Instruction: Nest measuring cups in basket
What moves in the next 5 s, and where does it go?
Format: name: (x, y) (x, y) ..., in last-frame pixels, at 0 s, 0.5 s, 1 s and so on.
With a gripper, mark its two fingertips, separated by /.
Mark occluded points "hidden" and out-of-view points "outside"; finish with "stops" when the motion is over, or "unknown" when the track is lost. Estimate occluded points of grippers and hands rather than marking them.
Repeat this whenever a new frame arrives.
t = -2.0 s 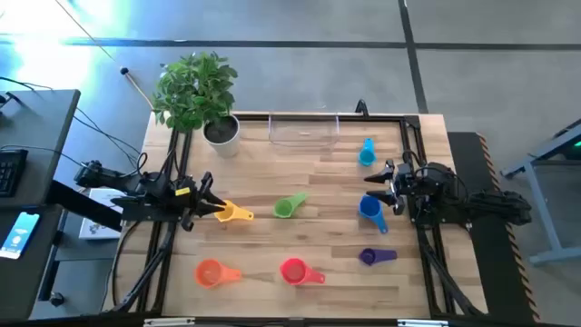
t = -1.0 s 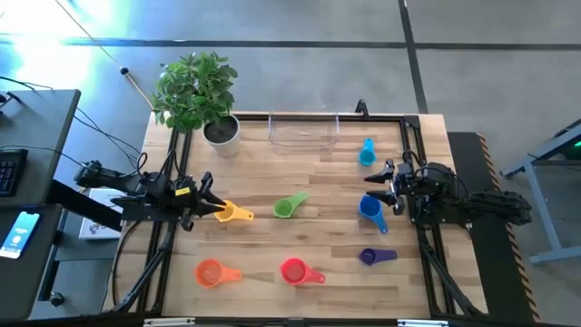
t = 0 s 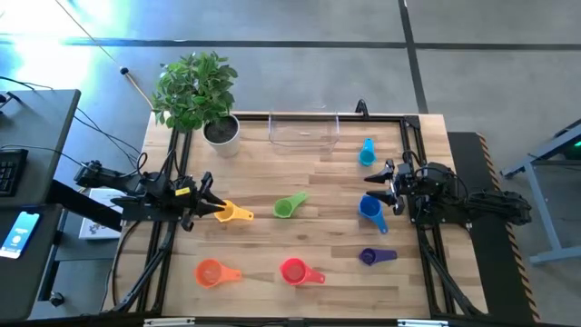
robot's left gripper: (226, 207)/(225, 210) (226, 204)/(225, 208) (228, 194)/(227, 197) (226, 186)/(225, 189) (223, 180)/(222, 182) (243, 185)/(243, 188) (260, 186)/(260, 189) (279, 197)/(279, 201) (289, 212)/(289, 218) (299, 231)/(300, 238) (298, 241)/(298, 247)
robot's right gripper: (366, 192)/(364, 181) (366, 192)/(364, 181) (366, 192)/(364, 181) (365, 191)/(364, 177) (364, 184)/(365, 171) (366, 173)/(366, 166) stops

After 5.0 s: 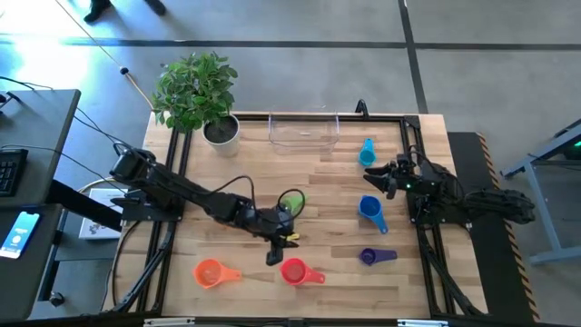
red measuring cup: (300, 272) (300, 272) (300, 272) (300, 272) (301, 271) (299, 269) (294, 266) (287, 264) (270, 265) (244, 268) (218, 271)
robot's left gripper: (298, 241)/(298, 247) (291, 256)/(291, 261) (289, 258)/(289, 264) (289, 259)/(289, 265) (290, 255)/(290, 260) (290, 255)/(290, 261) (289, 257)/(289, 260) (284, 254)/(285, 254) (260, 245)/(260, 245) (233, 254)/(233, 254) (208, 261)/(208, 261)

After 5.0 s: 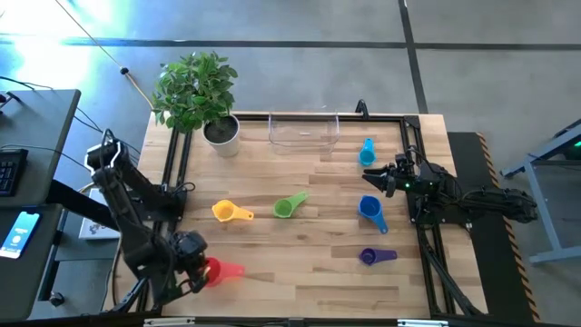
robot's left gripper: (208, 261)/(208, 261) (203, 261)/(203, 262) (201, 262)/(202, 263) (200, 261)/(203, 264) (209, 252)/(212, 255) (221, 240)/(223, 243) (224, 245)/(226, 248) (224, 250)/(226, 254) (229, 258)/(231, 262) (226, 260)/(228, 263) (193, 282)/(194, 285)

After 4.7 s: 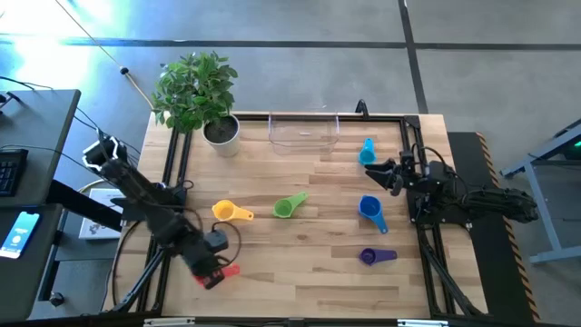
red measuring cup: (213, 272) (214, 272) (214, 272) (221, 268) (236, 256) (252, 245) stops
orange measuring cup: (213, 272) (214, 272) (214, 272) (221, 268) (236, 257) (252, 246) stops
robot's left gripper: (215, 268)/(217, 271) (177, 292)/(178, 294) (182, 288)/(184, 291) (193, 278)/(195, 280) (216, 261)/(217, 263) (232, 251)/(234, 253) (232, 251)/(233, 253) (231, 221)/(232, 223) (227, 207)/(228, 209) (229, 197)/(230, 200) (229, 197)/(230, 200)
robot's right gripper: (365, 171)/(364, 166) (368, 169)/(367, 163) (374, 165)/(373, 157) (373, 166)/(373, 158) (373, 166)/(373, 158) (373, 166)/(372, 159) (367, 167)/(367, 158) (360, 184)/(367, 178) (356, 212)/(366, 205) (358, 220)/(367, 213) (361, 218)/(362, 217)

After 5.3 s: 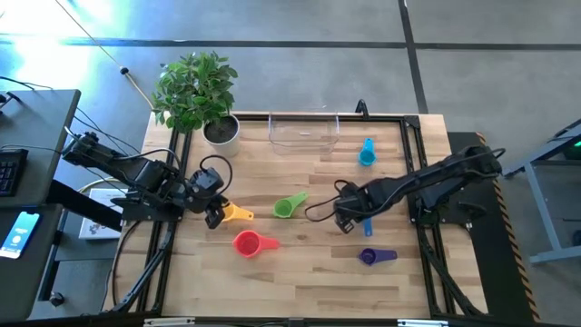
red measuring cup: (254, 243) (254, 243) (254, 243) (254, 243) (256, 244) (266, 247) (277, 251) (282, 253) stops
orange measuring cup: (254, 244) (254, 244) (254, 244) (254, 244) (256, 245) (266, 248) (277, 252) (282, 253) stops
large blue measuring cup: (365, 213) (350, 203) (341, 198) (342, 200) (342, 201) (343, 201) (344, 203) (331, 206) (310, 209) (281, 205) (271, 228)
robot's left gripper: (228, 201)/(229, 204) (227, 214)/(228, 217) (224, 228)/(225, 231) (224, 234)/(226, 236) (231, 238)/(233, 239) (245, 239)/(247, 240) (261, 240)/(263, 241) (267, 237)/(269, 239) (260, 215)/(262, 217) (247, 199)/(249, 201) (232, 188)/(234, 190)
robot's right gripper: (353, 213)/(354, 212) (339, 198)/(339, 198) (335, 194)/(335, 194) (335, 196)/(335, 196) (335, 198)/(335, 198) (336, 198)/(336, 198) (336, 199)/(336, 199) (322, 212)/(322, 212) (307, 217)/(307, 217) (283, 214)/(283, 214) (275, 237)/(275, 237)

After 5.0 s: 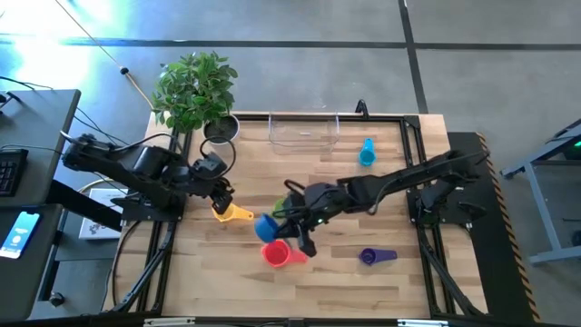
large blue measuring cup: (271, 228) (279, 247) (281, 244) (281, 242) (281, 246) (281, 251) (281, 251) (283, 252) (284, 256) stops
robot's left gripper: (232, 188)/(234, 190) (232, 188)/(234, 190) (233, 188)/(235, 190) (234, 187)/(236, 189) (234, 187)/(236, 189) (234, 187)/(236, 189) (234, 187)/(235, 189) (234, 187)/(235, 189) (233, 196)/(235, 198) (237, 235)/(238, 238) (252, 269)/(253, 272)
robot's right gripper: (275, 237)/(275, 237) (281, 255)/(281, 255) (285, 252)/(285, 252) (284, 252)/(284, 252) (285, 253)/(284, 251) (282, 242)/(281, 238) (287, 234)/(287, 231) (292, 243)/(292, 240) (298, 257)/(299, 254) (299, 258)/(299, 255) (300, 262)/(301, 260)

